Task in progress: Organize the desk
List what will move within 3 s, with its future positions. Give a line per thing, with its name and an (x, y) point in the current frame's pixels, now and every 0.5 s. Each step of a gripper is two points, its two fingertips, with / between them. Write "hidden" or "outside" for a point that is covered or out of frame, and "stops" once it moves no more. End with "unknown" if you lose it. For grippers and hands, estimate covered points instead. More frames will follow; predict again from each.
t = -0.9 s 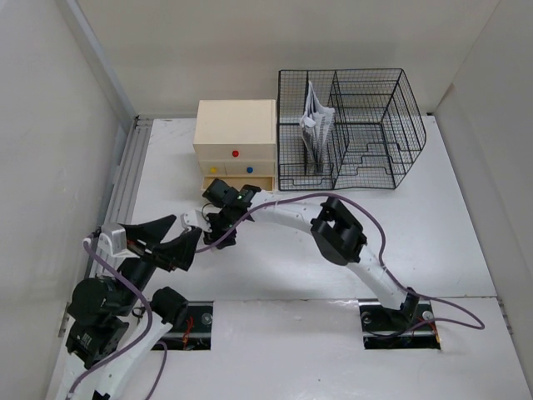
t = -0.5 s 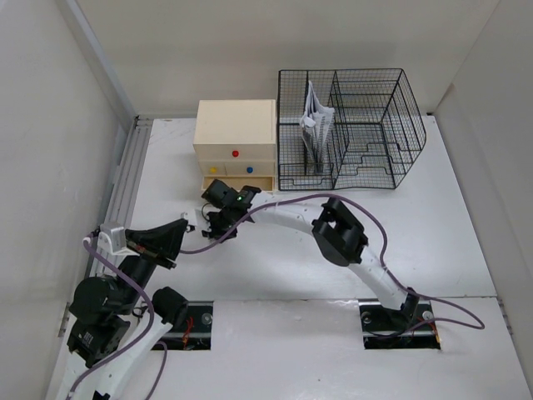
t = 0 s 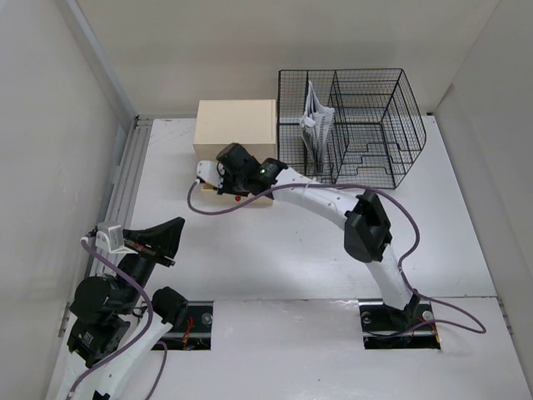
cream drawer with red knob: (238, 189) (238, 189) (238, 189) (238, 189) (239, 185) (240, 178) (240, 178)
robot's left gripper: (181, 217)/(182, 217) (180, 217)/(182, 217) (180, 217)/(181, 217) (179, 217)/(181, 217) (179, 216)/(180, 217) (179, 216)/(180, 216) (167, 212)/(193, 216)
robot's right gripper: (235, 187)/(235, 183) (246, 173)/(248, 168) (244, 174)/(244, 174) (239, 197)/(239, 197) (249, 200)/(249, 200) (253, 181)/(253, 181) (244, 202)/(247, 172)

